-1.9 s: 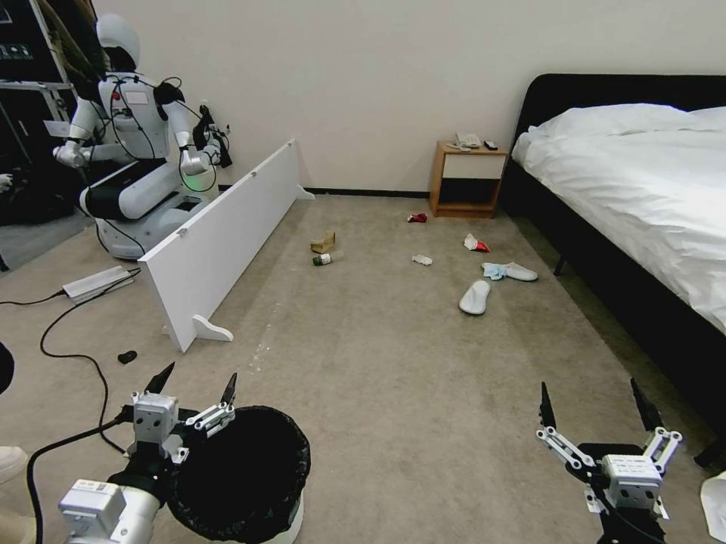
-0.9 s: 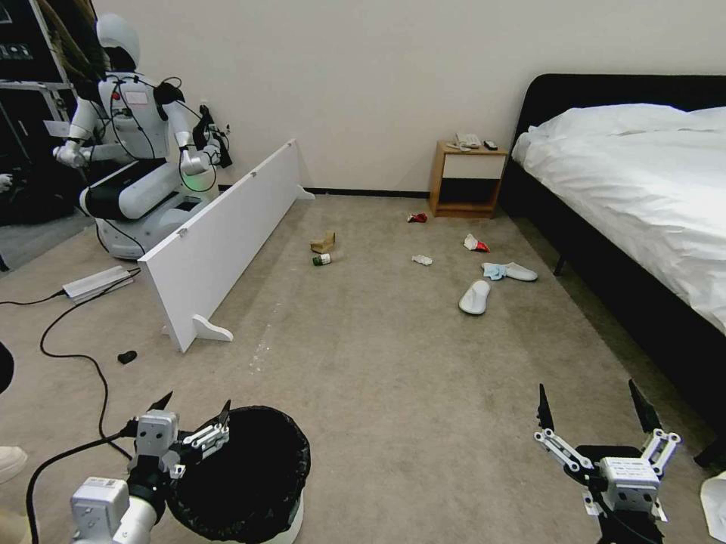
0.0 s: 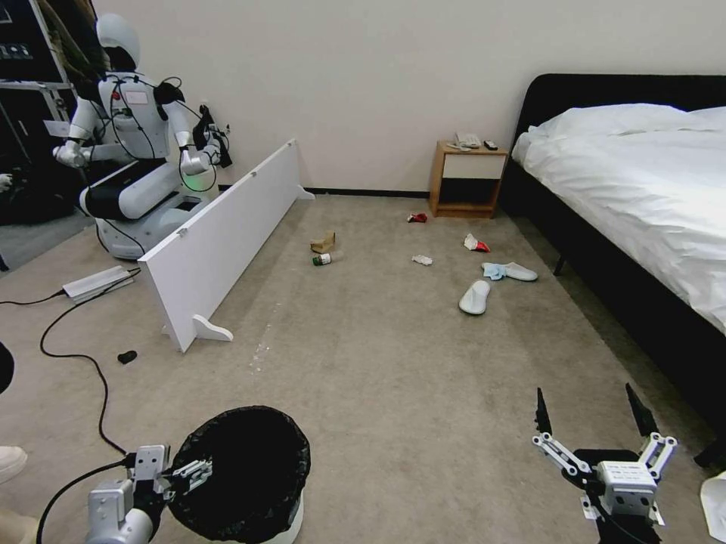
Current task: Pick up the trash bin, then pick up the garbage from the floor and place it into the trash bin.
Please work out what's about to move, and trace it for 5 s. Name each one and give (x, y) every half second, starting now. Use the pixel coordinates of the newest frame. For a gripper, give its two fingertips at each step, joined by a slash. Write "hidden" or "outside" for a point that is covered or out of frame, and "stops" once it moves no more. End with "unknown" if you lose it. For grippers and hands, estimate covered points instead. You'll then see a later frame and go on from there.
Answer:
trash bin with black liner: (239, 479) (239, 479) (238, 479) (239, 478) (242, 476) (245, 474) (250, 456) (258, 441) (260, 443) stops
robot's left gripper: (158, 453)/(211, 451) (160, 462)/(210, 456) (174, 464)/(207, 461) (187, 466)/(194, 465) (189, 467)/(194, 466) (194, 449)/(197, 448) (197, 420)/(200, 420) (199, 409)/(202, 409) stops
robot's right gripper: (630, 394)/(541, 395) (629, 395)/(540, 397) (628, 395)/(539, 397) (630, 394)/(541, 395) (631, 393)/(541, 395) (648, 398)/(556, 395) (648, 400)/(557, 397) (653, 412)/(564, 406) (662, 424)/(573, 416) (658, 426)/(571, 419) (651, 426)/(565, 420)

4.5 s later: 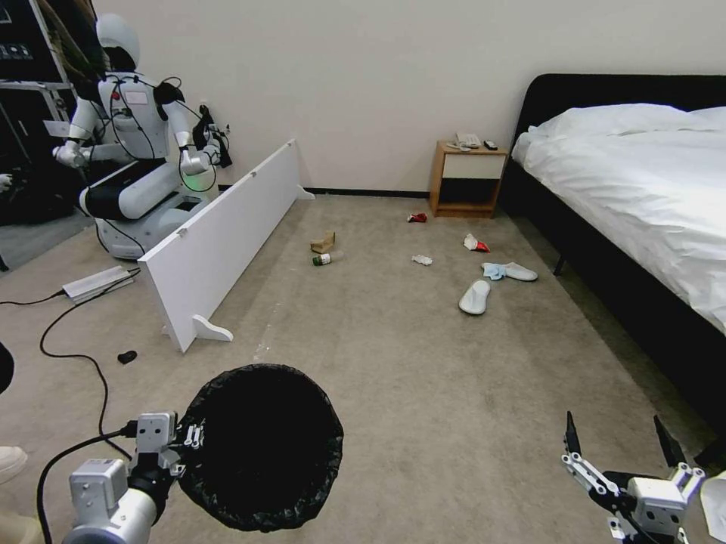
white slipper: (475, 298) (476, 302) (477, 306) (480, 313) (487, 325) (495, 342) (504, 360) (514, 381) (525, 406) (542, 440) (557, 471)
black bag: (212, 138) (210, 140) (207, 141) (204, 143) (200, 146) (195, 149) (188, 153) (181, 157) (173, 162) (165, 167) (159, 171)

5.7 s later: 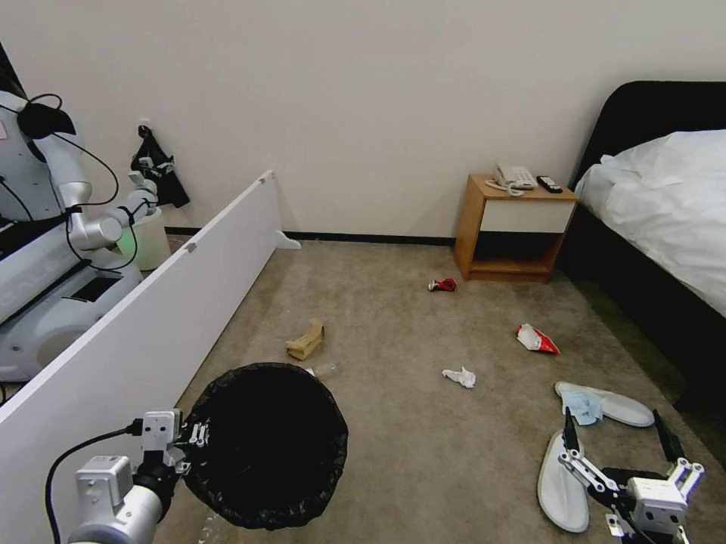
robot's right gripper: (657, 420)/(569, 415) (655, 420)/(568, 415) (660, 425)/(573, 418) (665, 436)/(578, 428) (664, 438)/(578, 431) (660, 437)/(574, 430) (656, 439)/(572, 432) (669, 441)/(584, 432) (678, 469)/(595, 454) (665, 490)/(586, 473) (656, 511)/(579, 491)

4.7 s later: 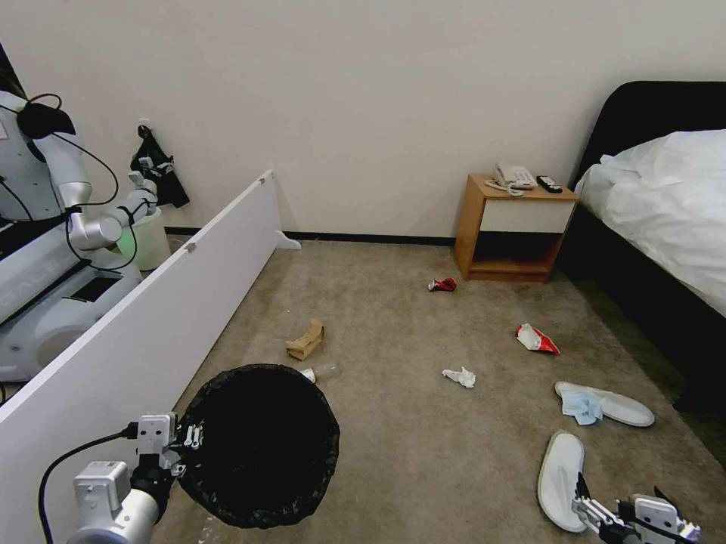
robot's right gripper: (656, 498)/(579, 481) (658, 519)/(582, 498) (662, 539)/(585, 513) (642, 531)/(574, 505) (640, 525)/(576, 497) (643, 523)/(580, 497) (630, 519)/(570, 496) (622, 513)/(565, 491) (629, 503)/(571, 482) (613, 500)/(558, 480) (604, 504)/(552, 484)

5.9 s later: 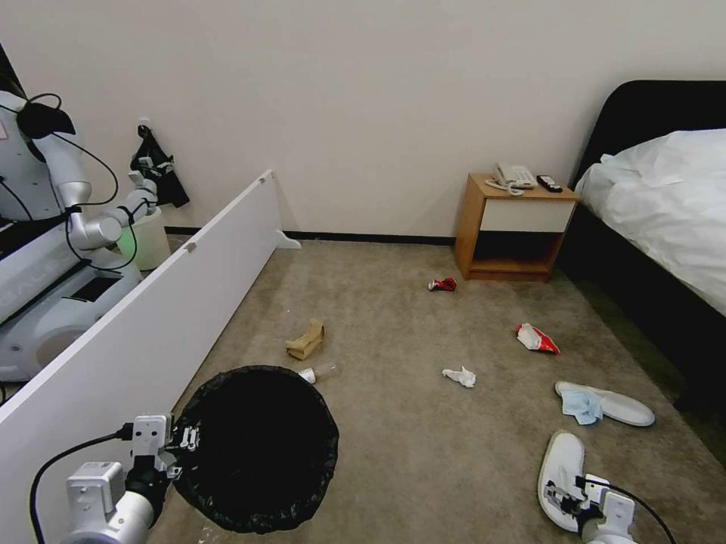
robot's right gripper: (602, 504)/(551, 484) (599, 502)/(550, 482) (597, 497)/(549, 478) (595, 497)/(556, 480) (583, 490)/(569, 485) (578, 490)/(578, 489) (583, 491)/(572, 487) (594, 493)/(555, 478) (591, 491)/(544, 474) (589, 495)/(542, 478) (589, 499)/(543, 481)

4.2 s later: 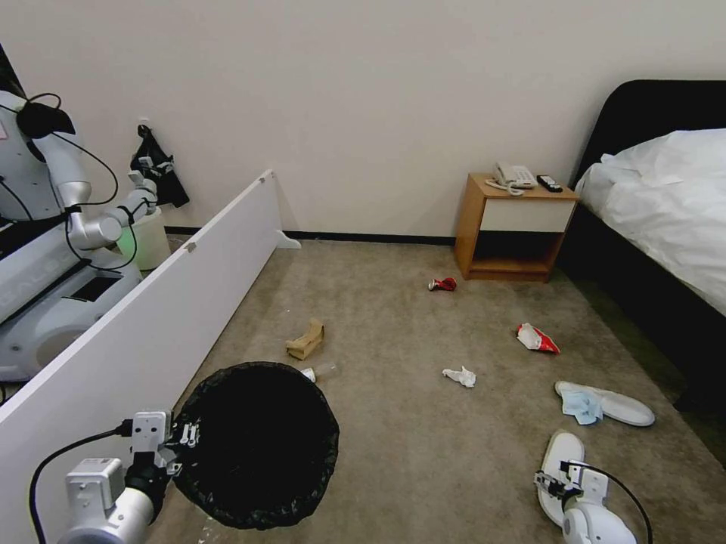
trash bin with black liner: (255, 445) (255, 445) (255, 446) (255, 446) (256, 444) (258, 442) (262, 442) (266, 441) (274, 438) (291, 432) (307, 425)
white slipper: (563, 482) (563, 482) (563, 482) (564, 482) (572, 479) (581, 466) (590, 418) (598, 369) (580, 332) (522, 314) (464, 295)
robot's left gripper: (196, 410)/(199, 410) (195, 410)/(198, 410) (194, 411)/(197, 411) (195, 411)/(197, 411) (195, 410)/(197, 410) (198, 406)/(201, 405) (202, 399)/(205, 399) (206, 398)/(209, 398) (213, 401)/(216, 402) (229, 396)/(231, 396) (256, 379)/(259, 379)
robot's right gripper: (588, 492)/(542, 474) (590, 497)/(543, 479) (583, 498)/(545, 483) (573, 494)/(558, 488) (567, 491)/(567, 491) (595, 481)/(595, 481) (639, 450)/(639, 449) (631, 383)/(630, 383) (580, 341)/(580, 341) (510, 310)/(509, 310) (469, 318)/(469, 318)

